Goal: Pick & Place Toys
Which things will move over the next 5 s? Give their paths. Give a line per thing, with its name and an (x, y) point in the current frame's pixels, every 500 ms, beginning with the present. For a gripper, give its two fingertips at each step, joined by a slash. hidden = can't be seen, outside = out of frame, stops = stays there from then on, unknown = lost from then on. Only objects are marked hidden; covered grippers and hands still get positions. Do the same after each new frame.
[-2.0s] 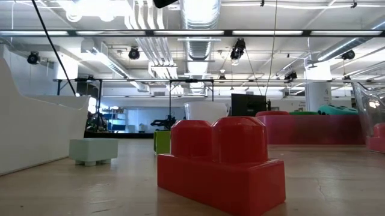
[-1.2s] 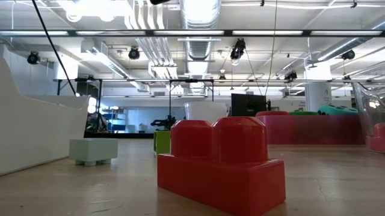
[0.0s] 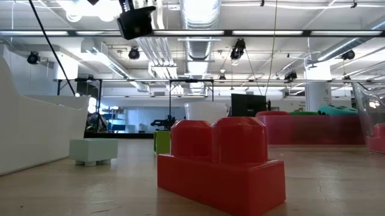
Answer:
robot's left gripper: (152, 7)/outside (155, 5)/outside (155, 4)/outside (156, 4)/outside (157, 4)/outside (158, 6)/outside (160, 25)/outside (155, 60)/(156, 22) (152, 107)/(153, 83) (161, 129)/(159, 125) (166, 139)/(166, 143)

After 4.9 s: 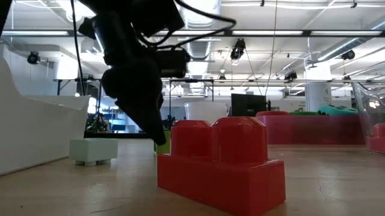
lime green block: (163, 143) (163, 143) (163, 143) (164, 135) (163, 124) hidden hidden hidden hidden hidden hidden
robot's left gripper: (164, 140)/(163, 144) (168, 141)/(169, 146) (167, 149)/(166, 153) (167, 149)/(167, 151) (177, 83)/(175, 73) outside outside outside outside outside outside

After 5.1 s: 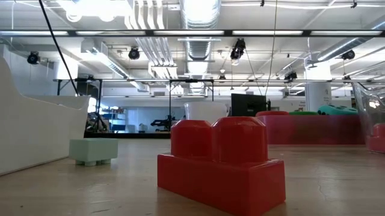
robot's left gripper: outside outside (187, 28)/outside (183, 37)/outside (179, 41)/outside (179, 43)/outside (179, 44)/outside (179, 44)/outside (175, 62)/(183, 25) (179, 104)/(193, 90) (180, 130)/(190, 128)

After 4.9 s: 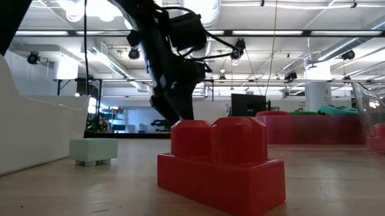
robot's left gripper: (180, 129)/(192, 124) (187, 127)/(197, 128) (185, 140)/(197, 146) (191, 144)/(199, 147) (191, 147)/(195, 147) (195, 116)/(201, 108) outside outside outside outside outside
robot's right gripper: outside outside outside outside outside outside/(351, 13) outside outside outside outside outside

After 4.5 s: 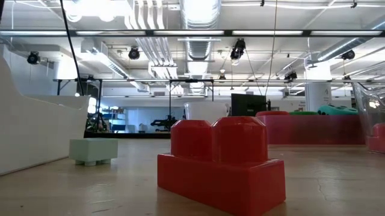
robot's left gripper: outside outside outside (168, 20)/outside (163, 18)/outside (163, 29)/outside (162, 29)/outside (162, 29)/outside (162, 29)/outside (163, 32)/outside (158, 40)/outside

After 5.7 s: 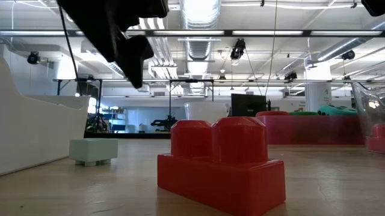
pale mint brick: (93, 151) (93, 151) (93, 151) (93, 151) (93, 151) (93, 151) (93, 151) (113, 114) (144, 58) hidden hidden
white cardboard box: (37, 123) (32, 125) (27, 126) (22, 127) (20, 127) (20, 127) (22, 127) (25, 127) stops
robot's left gripper: (140, 85)/(113, 59) (116, 109)/(69, 90) (114, 124)/(82, 120) (95, 125)/(38, 123) (125, 126)/(56, 125) (117, 150)/(55, 157) (112, 156)/(76, 161) (114, 130)/(91, 130) (172, 23)/(168, 4) outside outside
robot's right gripper: outside outside (381, 23)/outside (381, 18)/outside (381, 16)/outside (380, 9)/outside outside/(384, 41) outside/(342, 30) outside outside outside

